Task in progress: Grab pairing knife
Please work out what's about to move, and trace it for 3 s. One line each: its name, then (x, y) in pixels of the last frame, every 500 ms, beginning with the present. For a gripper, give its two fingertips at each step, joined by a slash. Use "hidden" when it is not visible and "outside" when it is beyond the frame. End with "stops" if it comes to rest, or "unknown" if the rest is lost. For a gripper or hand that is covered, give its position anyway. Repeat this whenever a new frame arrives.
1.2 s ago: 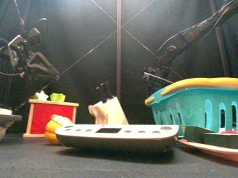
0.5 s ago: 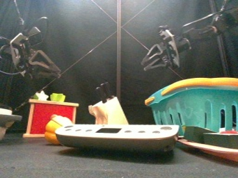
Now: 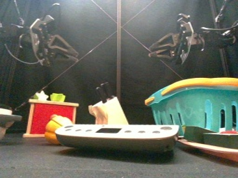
left gripper: (78, 54)/(77, 61) (89, 65)/(85, 72) (94, 78)/(88, 84) (97, 88)/(90, 92) (102, 93)/(94, 95) (104, 95)/(98, 96) (104, 96)/(99, 97)
right gripper: (149, 49)/(149, 55) (153, 54)/(153, 61) (155, 58)/(155, 64) (156, 59)/(156, 65) (156, 60)/(156, 66) (157, 62)/(156, 68) (157, 63)/(157, 69)

